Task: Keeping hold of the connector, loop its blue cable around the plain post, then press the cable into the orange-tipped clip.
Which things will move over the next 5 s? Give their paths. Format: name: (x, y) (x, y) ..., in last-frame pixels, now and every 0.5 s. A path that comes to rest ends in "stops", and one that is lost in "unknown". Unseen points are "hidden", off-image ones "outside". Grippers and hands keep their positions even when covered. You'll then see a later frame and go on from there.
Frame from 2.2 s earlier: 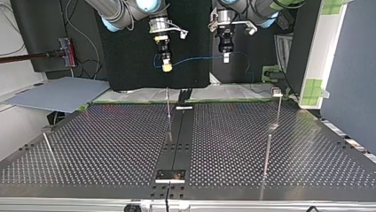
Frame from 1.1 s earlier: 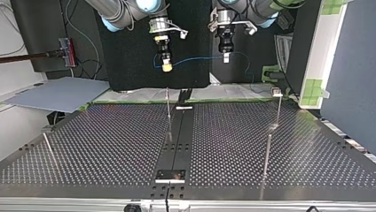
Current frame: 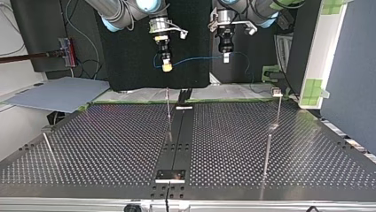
robot's left gripper: (226, 61) (226, 61) (226, 61) (226, 61) (226, 61) (226, 61) (226, 61) (226, 55) (228, 54) (237, 58) (239, 62)
robot's right gripper: (168, 67) (168, 67) (168, 67) (168, 67) (168, 67) (168, 67) (168, 67) (168, 67) (169, 67) (178, 59) (178, 61)

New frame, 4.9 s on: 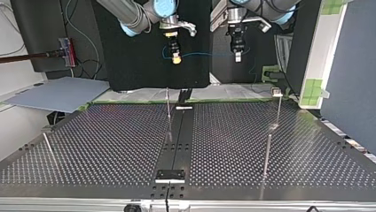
blue cable with connector: (211, 55) (213, 64) (219, 76) (219, 87) (217, 98) (222, 108) (231, 121) (240, 133) (247, 143) (246, 142) (246, 140)
robot's left gripper: (239, 60) (244, 69) (254, 76) (260, 81) (267, 94) (276, 109) (280, 127) (312, 160) (325, 172) (314, 168) (304, 162)
robot's right gripper: (177, 58) (182, 70) (181, 88) (173, 106) (169, 117) (169, 123) (171, 128) (174, 133) (176, 138) (178, 136) (181, 131)

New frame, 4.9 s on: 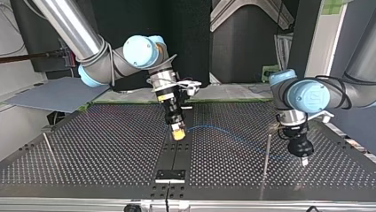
blue cable with connector: (246, 141) (246, 140) (243, 137) (237, 131) (234, 125) (230, 121) (225, 117) (221, 112) (217, 106) (217, 103) (219, 100)
robot's left gripper: (306, 164) (302, 156) (285, 148) stops
robot's right gripper: (181, 133) (186, 127) (189, 118) (191, 104) (191, 93) (188, 85) (182, 79) (177, 71) (169, 59) (163, 45) (160, 48)

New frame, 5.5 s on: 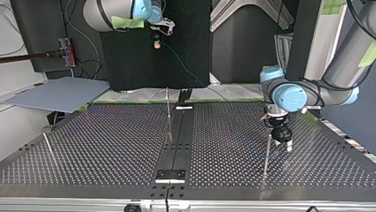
blue cable with connector: (222, 97) (228, 104) (235, 111) (236, 109) (235, 107) (235, 107) (238, 107) (240, 108) stops
robot's left gripper: (285, 147) (285, 147) (285, 147) (286, 147) (287, 148) (287, 147) (282, 147) (279, 141) (276, 134) (271, 123) (272, 119)
robot's right gripper: (158, 44) (157, 52) (158, 66) (152, 72) (144, 78) (144, 76) (145, 74) stops

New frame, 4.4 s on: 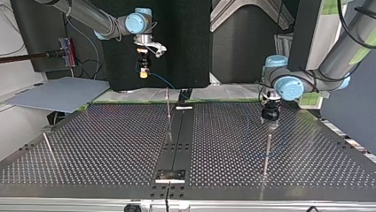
robot's left gripper: (271, 124) (271, 118) (269, 115) (273, 109) (288, 121) (313, 135) (315, 138) (286, 115) (268, 101) (279, 98) (294, 95)

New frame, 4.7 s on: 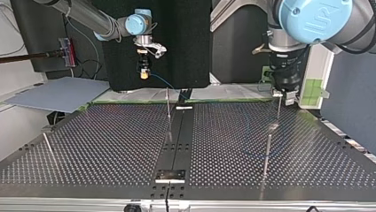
robot's left gripper: (286, 97) (295, 95) (295, 95) (279, 105) (249, 121) (237, 136) (233, 138) (239, 143) (237, 142) (239, 149) (242, 143)

